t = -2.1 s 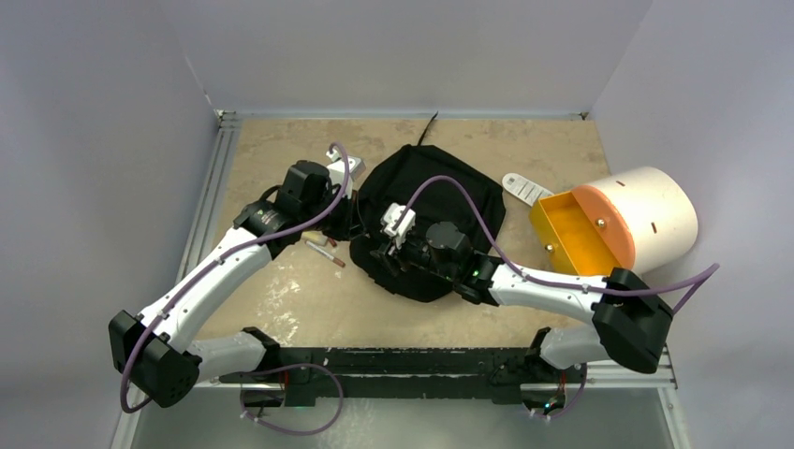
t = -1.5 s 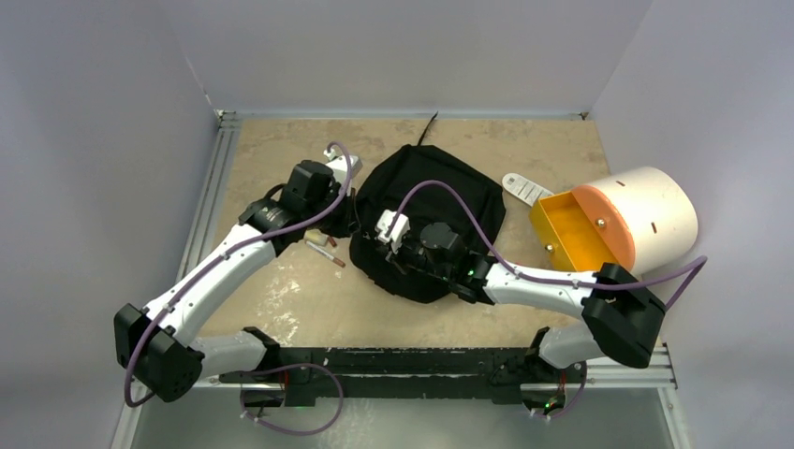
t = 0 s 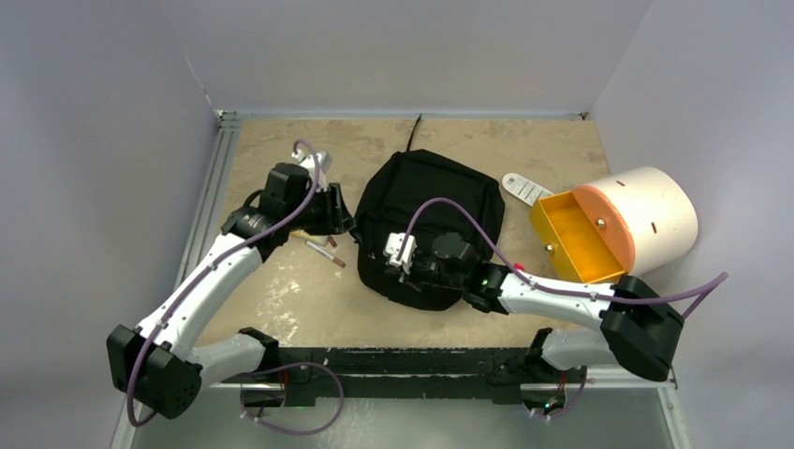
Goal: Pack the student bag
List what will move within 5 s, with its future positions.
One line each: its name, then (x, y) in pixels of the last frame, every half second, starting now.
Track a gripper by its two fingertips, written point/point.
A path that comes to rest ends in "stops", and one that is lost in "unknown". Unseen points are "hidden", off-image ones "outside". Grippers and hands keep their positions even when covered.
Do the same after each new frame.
robot's left gripper: (340, 223)/(355, 222) (331, 245)/(349, 235) (325, 238)/(342, 226) (323, 236)/(339, 223) (323, 237)/(339, 225) (326, 242)/(342, 229) (341, 237)/(354, 224) (353, 240)/(358, 235) (357, 226)/(358, 225) (355, 223)/(357, 222) (311, 235)/(326, 224)
robot's right gripper: (384, 270)/(385, 269) (374, 282)/(376, 267) (355, 263)/(358, 249) (352, 253)/(355, 240) (354, 250)/(355, 247) (356, 241)/(356, 241) (358, 242)/(358, 242) (358, 247)/(358, 247) (367, 261)/(367, 261) (370, 264)/(370, 264) (348, 237)/(348, 237)

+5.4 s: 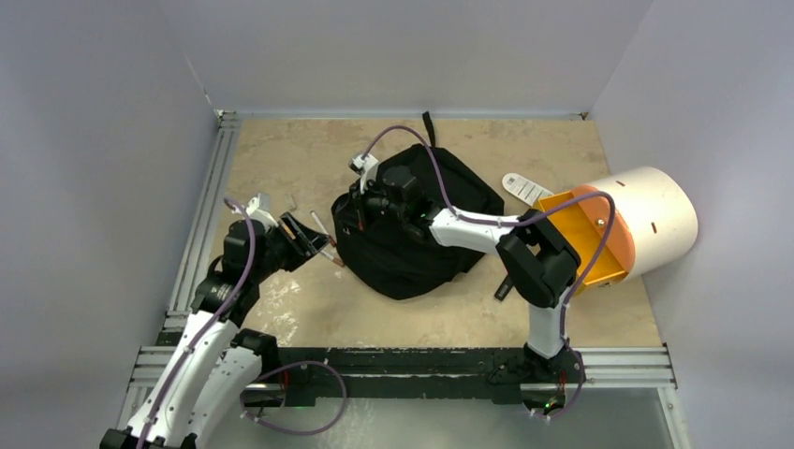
robot's left gripper: (317, 246)/(330, 238) (340, 247)/(355, 238) (337, 234)/(353, 224) (338, 236)/(340, 235) (338, 240)/(340, 239) (337, 242)/(338, 242) (336, 245)/(338, 244) (337, 247)/(338, 246) (333, 254)/(344, 251) (345, 223)/(362, 220) (395, 256)/(410, 260)
robot's right gripper: (336, 214)/(336, 214) (336, 196)/(336, 196) (336, 197)/(336, 197) (338, 200)/(338, 200) (343, 189)/(343, 189) (353, 170)/(353, 170) (368, 158)/(368, 158) (373, 162)/(377, 161) (408, 150)/(424, 150) (439, 195)/(458, 201) (445, 208)/(460, 222)

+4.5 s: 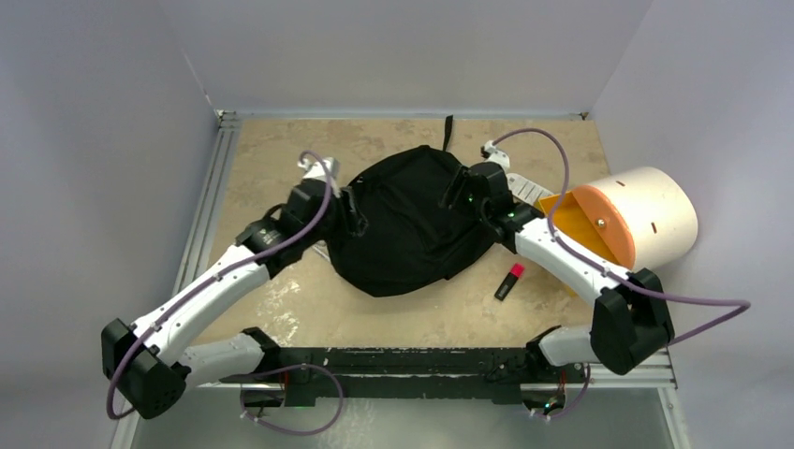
robot's left gripper: (349, 224)/(366, 222) (395, 257)/(411, 261) (392, 277)/(407, 279) (397, 283)/(411, 285) (397, 283)/(410, 286) (398, 283)/(411, 285) (422, 266)/(435, 269) (421, 278)/(433, 278) (421, 280)/(433, 279) (426, 279)/(438, 278) (434, 274)/(445, 274)
robot's right gripper: (440, 195)/(458, 201) (445, 208)/(460, 222) (444, 215)/(455, 227) (442, 224)/(451, 234) (440, 232)/(446, 238) (443, 236)/(443, 236) (442, 228)/(442, 228) (435, 216)/(435, 216) (411, 193)/(411, 193) (387, 170)/(387, 170) (376, 165)/(376, 165)

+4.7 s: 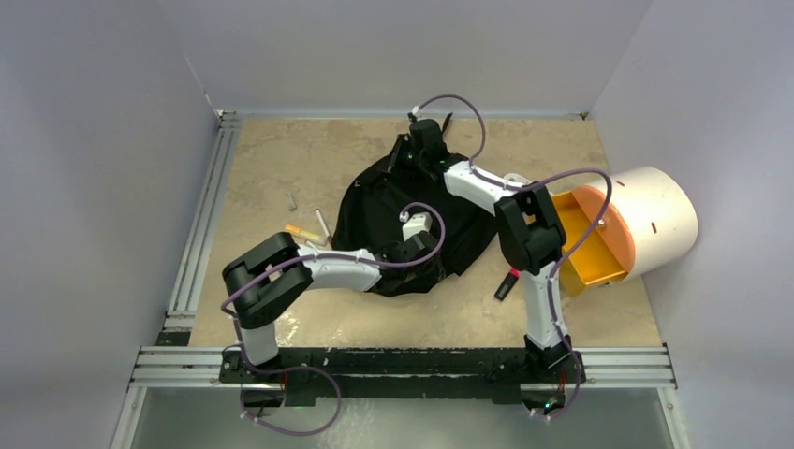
robot's left gripper: (432, 276)/(443, 276) (433, 275)/(444, 274) (422, 277)/(438, 277) (390, 253)/(415, 252) (352, 255)/(377, 251) (354, 260)/(378, 256) (351, 263)/(375, 260) (351, 263)/(375, 260) (350, 265)/(374, 262) (361, 248)/(384, 244) (400, 217)/(409, 216)
robot's right gripper: (381, 167)/(381, 167) (375, 165)/(375, 165) (387, 142)/(397, 142) (432, 162)/(452, 163) (432, 190)/(451, 187) (410, 208)/(431, 198) (399, 219)/(423, 204) (406, 215)/(423, 205) (426, 207)/(427, 206) (424, 198)/(424, 198) (423, 196)/(423, 196)

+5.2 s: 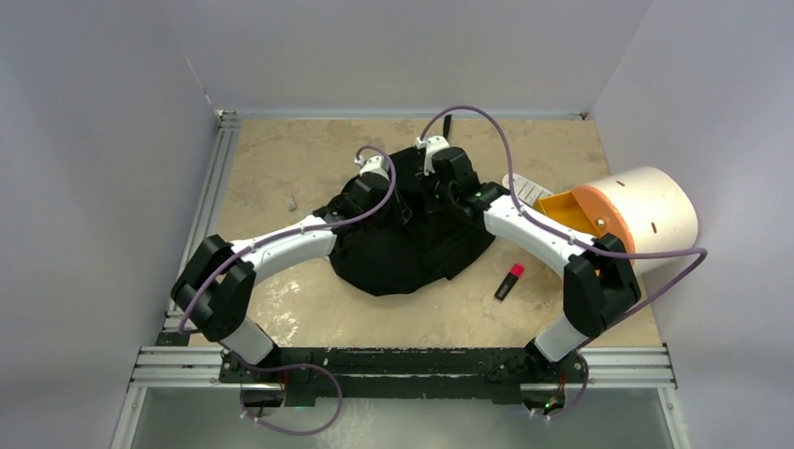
robot's left gripper: (406, 212)/(410, 212) (410, 211)/(412, 210) (411, 212)/(414, 211) (409, 213)/(420, 209) (404, 213)/(426, 204) (406, 208)/(418, 202) (397, 210)/(405, 205) (356, 230)/(367, 225) (340, 252)/(353, 246) stops
robot's right gripper: (423, 196)/(423, 196) (419, 199)/(419, 199) (413, 197)/(420, 194) (419, 202)/(429, 199) (421, 199)/(432, 197) (424, 196)/(438, 193) (433, 195)/(450, 193) (453, 204)/(473, 209) (482, 239)/(503, 259) (494, 260)/(512, 282) (497, 268)/(512, 286)

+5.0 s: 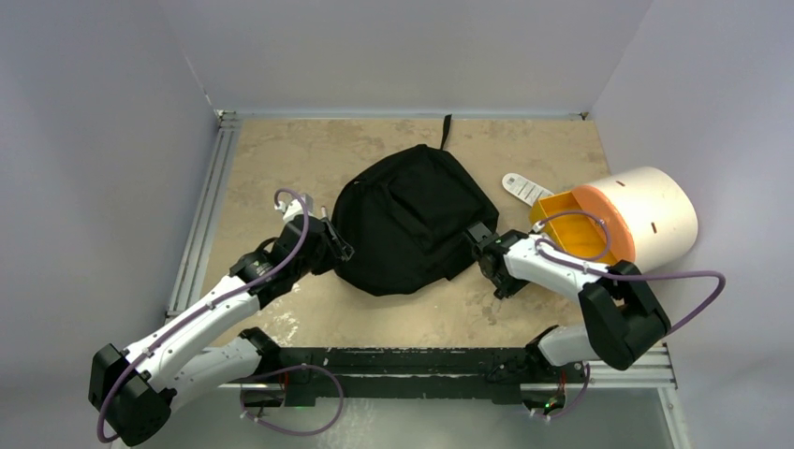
black highlighter with pink cap: (509, 282) (502, 275) (500, 272) (494, 246) (465, 214) (422, 219) (391, 225) (383, 232) (374, 239) (367, 246) (365, 249)
robot's left gripper: (338, 255)/(351, 249) (338, 256)/(351, 251) (338, 258)/(351, 252) (339, 258)/(353, 252) (350, 245)/(372, 233) (367, 231)/(387, 217) (375, 226)/(390, 216) (381, 221)/(386, 218) (377, 227)/(381, 224) (366, 243)/(370, 241) (364, 245)/(369, 242)
robot's right gripper: (497, 268)/(512, 286) (497, 269)/(507, 281) (499, 272)/(505, 279) (494, 242)/(501, 249) (455, 209)/(462, 210) (408, 230)/(413, 227) (387, 230)/(392, 226) (381, 233)/(386, 230) (383, 225)/(396, 220) (398, 213)/(426, 202) (406, 209)/(433, 194)

